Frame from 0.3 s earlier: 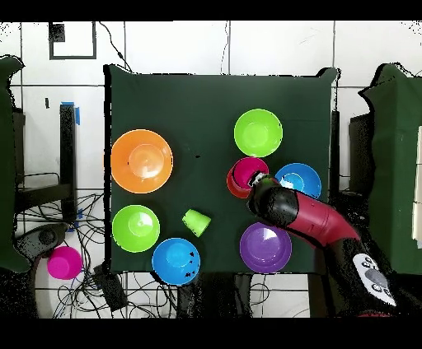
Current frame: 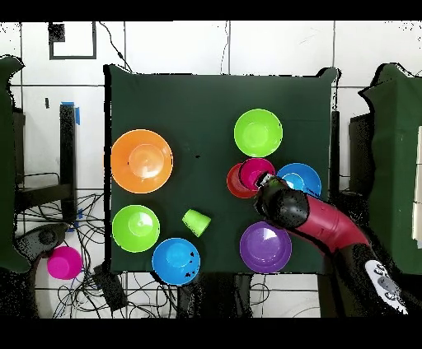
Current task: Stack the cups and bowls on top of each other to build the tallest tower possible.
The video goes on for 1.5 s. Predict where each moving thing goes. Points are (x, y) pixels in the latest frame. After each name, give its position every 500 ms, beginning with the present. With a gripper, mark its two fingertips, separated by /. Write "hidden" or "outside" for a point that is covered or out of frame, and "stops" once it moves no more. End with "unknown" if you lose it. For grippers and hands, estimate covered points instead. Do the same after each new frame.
pink cup: (257, 174) (268, 175) (268, 175) (274, 177)
gripper: (275, 181)/(275, 181) (281, 182)/(281, 182) (283, 183)/(283, 183) (286, 185)/(286, 185)

